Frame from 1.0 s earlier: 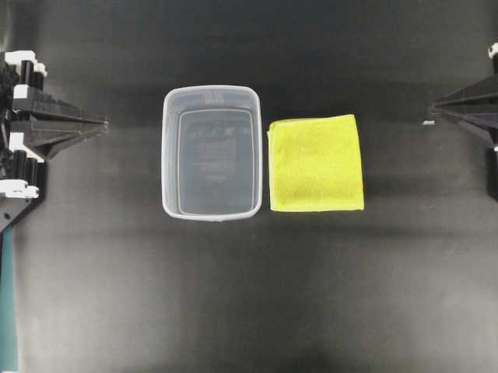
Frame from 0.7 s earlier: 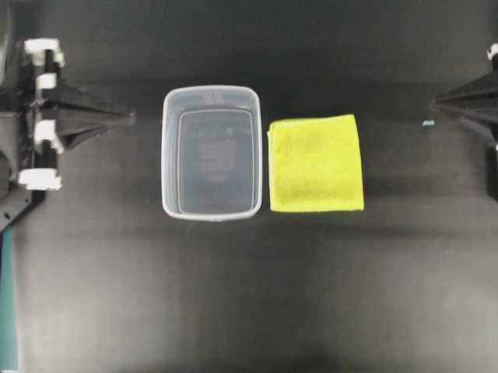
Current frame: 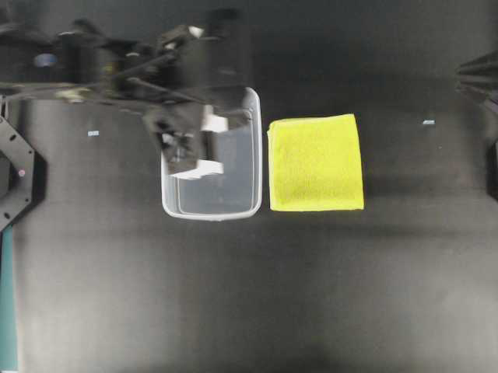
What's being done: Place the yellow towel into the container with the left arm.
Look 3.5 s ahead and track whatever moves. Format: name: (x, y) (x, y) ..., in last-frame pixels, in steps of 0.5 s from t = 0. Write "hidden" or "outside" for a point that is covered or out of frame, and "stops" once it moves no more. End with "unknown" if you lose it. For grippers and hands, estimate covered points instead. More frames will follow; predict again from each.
yellow towel: (316, 164) (316, 164) (316, 164) (317, 164) (317, 161) (295, 143) (215, 131) (214, 148)
robot's left gripper: (241, 113) (292, 119) (315, 142) (317, 149) (319, 165) (295, 126) (207, 121) (206, 136)
robot's right gripper: (477, 77) outside outside outside outside outside stops

